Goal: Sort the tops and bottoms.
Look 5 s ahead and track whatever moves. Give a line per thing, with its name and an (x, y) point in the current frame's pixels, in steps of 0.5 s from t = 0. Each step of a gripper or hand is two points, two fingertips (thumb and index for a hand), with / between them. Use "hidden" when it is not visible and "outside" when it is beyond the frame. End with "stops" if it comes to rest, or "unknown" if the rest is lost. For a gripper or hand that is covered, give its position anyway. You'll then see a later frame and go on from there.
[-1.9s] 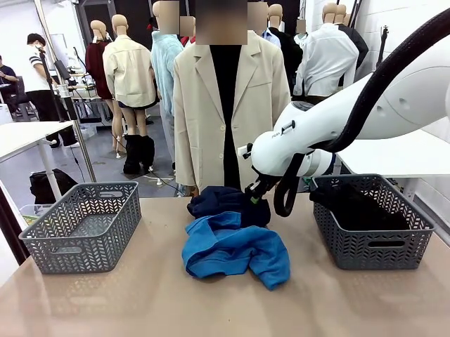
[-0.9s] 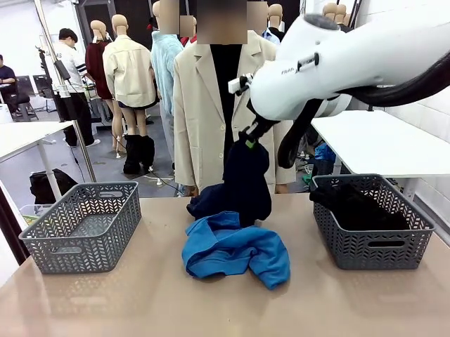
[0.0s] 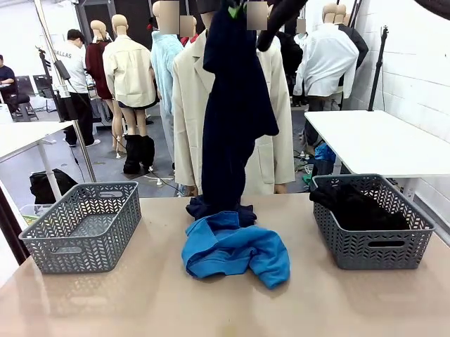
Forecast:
navy shirt: (232, 112) (224, 93) (224, 90) (225, 91) (226, 91) (224, 90) (242, 87) (340, 72) (382, 91) (388, 130) (386, 163)
hand on the left: (196, 197)/(193, 203) (196, 197)/(193, 203) (195, 197)/(192, 203) (190, 197)/(186, 204) (183, 198)/(180, 204) (184, 199)/(180, 205) (193, 199)/(190, 205) (196, 198)/(193, 204) stops
hand on the right: (276, 193)/(279, 199) (276, 193)/(279, 199) (280, 192)/(288, 198) (349, 137)/(363, 138) (346, 132)/(357, 135) (342, 126)/(353, 132) (340, 118)/(352, 124) (342, 118)/(352, 125) stops
robot's right gripper: (236, 9)/(233, 11) outside outside outside outside outside outside outside outside (422, 38)/(418, 40) (396, 96)/(394, 97)

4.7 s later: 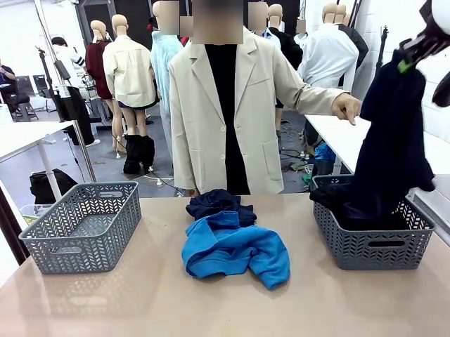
navy shirt: (390, 146) (383, 174) (378, 194) (375, 200) (373, 203) stops
hand on the right: (342, 119)/(354, 125) (344, 119)/(356, 125) (345, 119)/(357, 126) (346, 120)/(357, 127) (346, 120)/(357, 127) (339, 132)/(349, 142) (312, 167)/(318, 177) (287, 193)/(292, 199) (282, 193)/(287, 199) (278, 193)/(282, 199) (276, 193)/(280, 199)
robot's left gripper: outside outside outside outside outside outside outside outside (36, 173)/(7, 155) (124, 188)/(106, 171) (132, 199)/(114, 184)
robot's right gripper: (406, 69)/(403, 70) (396, 115)/(393, 116) (388, 157)/(383, 158) (388, 156)/(365, 158) (398, 118)/(363, 124) (397, 131)/(362, 137) outside/(420, 115) outside outside stops

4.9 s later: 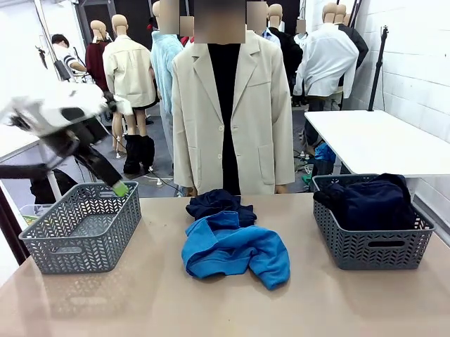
bright blue garment: (236, 249) (236, 249) (236, 249) (236, 249) (236, 249) (235, 251) (227, 245) (219, 240) (190, 209) (193, 114) (188, 90)
robot's left gripper: (121, 190)/(103, 174) (168, 234)/(153, 218) (190, 254)/(178, 234) (201, 256)/(188, 239) (200, 265)/(188, 249) (201, 265)/(193, 256) (198, 267)/(196, 265) (198, 249)/(197, 247) (180, 165)/(179, 163) (174, 68)/(172, 67) (176, 37)/(173, 36)

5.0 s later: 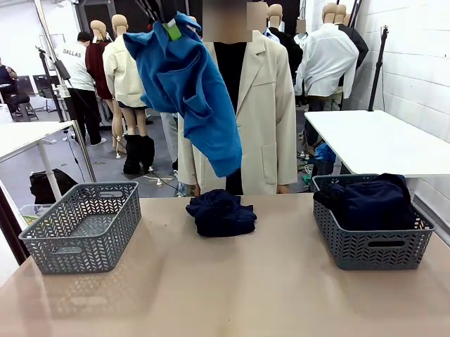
bright blue garment: (188, 90) (188, 94) (180, 90) (166, 82) (153, 73) (101, 74) (56, 111) (49, 156) (51, 153) (68, 198) (69, 218)
hand on the left: (199, 195)/(195, 201) (138, 163)/(126, 165) (114, 149)/(100, 149) (116, 147)/(101, 148) (118, 146)/(103, 146) (120, 143)/(106, 143) (124, 140)/(110, 143) stops
robot's left gripper: (176, 37)/(173, 36) (177, 44)/(175, 42) (177, 43)/(175, 42) (177, 43)/(175, 42) (154, 31)/(151, 30) (78, 6)/(74, 5) (27, 68)/(23, 67) (29, 109)/(25, 108) (32, 110)/(28, 110) (62, 169)/(59, 169) (69, 219)/(66, 219)

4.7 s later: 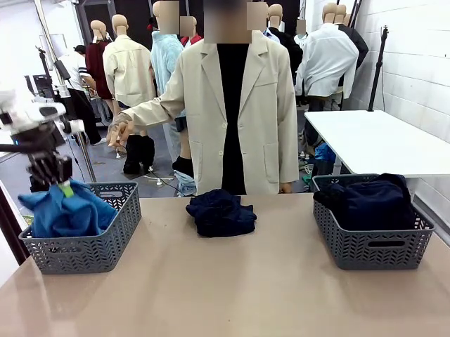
bright blue garment: (69, 214) (70, 220) (70, 226) (70, 229) stops
hand on the left: (122, 143)/(109, 145) (123, 144)/(110, 146) (124, 144)/(111, 146) (125, 144)/(113, 146) (130, 151)/(120, 153) (167, 178)/(159, 183) (194, 194)/(187, 201) (198, 194)/(193, 201) stops
robot's left gripper: (69, 194)/(66, 195) (69, 216)/(64, 217) (71, 189)/(56, 188) (62, 157)/(37, 155) (59, 153)/(32, 150) (36, 145)/(7, 141) outside stops
robot's right gripper: outside outside outside outside outside outside outside (351, 120)/(323, 125) (302, 162)/(277, 169) (305, 158)/(280, 164) (287, 166)/(264, 172)

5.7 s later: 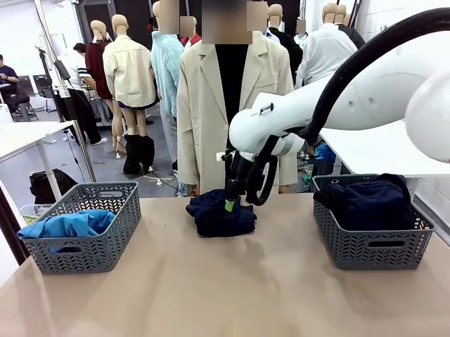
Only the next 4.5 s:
navy shorts: (221, 214) (221, 214) (220, 214) (218, 213) (217, 211) (217, 204) (228, 167) (226, 143) (224, 123) (224, 118)
hand on the right: (279, 193)/(283, 199) (278, 193)/(282, 199) (278, 193)/(282, 199) (278, 193)/(282, 199) (278, 193)/(282, 199) (278, 193)/(282, 199) (278, 193)/(282, 199) (278, 193)/(281, 199) (285, 192)/(292, 198) (349, 154)/(358, 159)
robot's right gripper: (247, 204)/(228, 210) (243, 214)/(226, 224) (244, 221)/(227, 231) (239, 222)/(231, 227) (233, 222)/(231, 223) (236, 196)/(234, 197) (242, 129)/(240, 131) (235, 72)/(233, 74) (231, 72)/(229, 75) (232, 69)/(230, 71)

